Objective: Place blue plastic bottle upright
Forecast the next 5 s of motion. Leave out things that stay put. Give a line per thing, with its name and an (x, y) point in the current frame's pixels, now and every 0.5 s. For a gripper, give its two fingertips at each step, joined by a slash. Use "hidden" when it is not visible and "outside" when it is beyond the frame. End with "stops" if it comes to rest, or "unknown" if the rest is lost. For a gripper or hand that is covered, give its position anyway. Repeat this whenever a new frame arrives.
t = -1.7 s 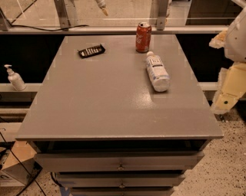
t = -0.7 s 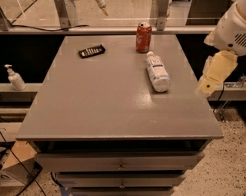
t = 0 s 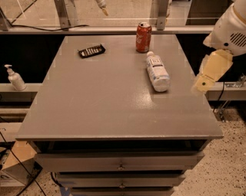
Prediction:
clear plastic water bottle: (158, 72) (158, 72) (158, 72) (158, 72) (158, 72) (158, 72) (158, 72) (159, 74) (160, 68) (159, 60) (155, 51)
robot gripper: (196, 92)/(201, 66) (179, 85)/(185, 60) (162, 79)/(168, 56) (156, 74)/(162, 54) (150, 72)/(159, 54) (146, 71)/(157, 56) (141, 72)/(156, 59) (143, 72)/(155, 62) (144, 66)/(154, 57) (143, 59)/(152, 49) (140, 53)/(148, 40)

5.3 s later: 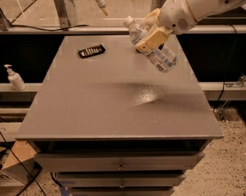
clear plastic water bottle: (152, 46) (151, 46) (152, 46) (152, 44) (153, 42) (153, 40) (154, 40) (152, 39) (151, 37) (155, 38) (158, 43)
robot gripper: (138, 49)/(145, 33) (138, 49)/(144, 33) (138, 50)/(145, 34) (139, 47)/(146, 29) (140, 45)/(147, 25) (141, 44)/(148, 22) (142, 44)/(150, 22) (141, 43)/(149, 20) (143, 44)/(151, 19) (147, 44)/(156, 20) (150, 48)/(160, 24)

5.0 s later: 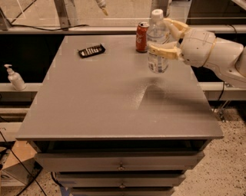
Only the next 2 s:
clear plastic water bottle: (158, 43) (159, 50) (160, 56) (161, 57) (162, 59)
robot gripper: (150, 48)/(160, 24) (150, 53)/(162, 31) (151, 57)/(163, 36) (152, 58)/(165, 38) (153, 59)/(167, 40)

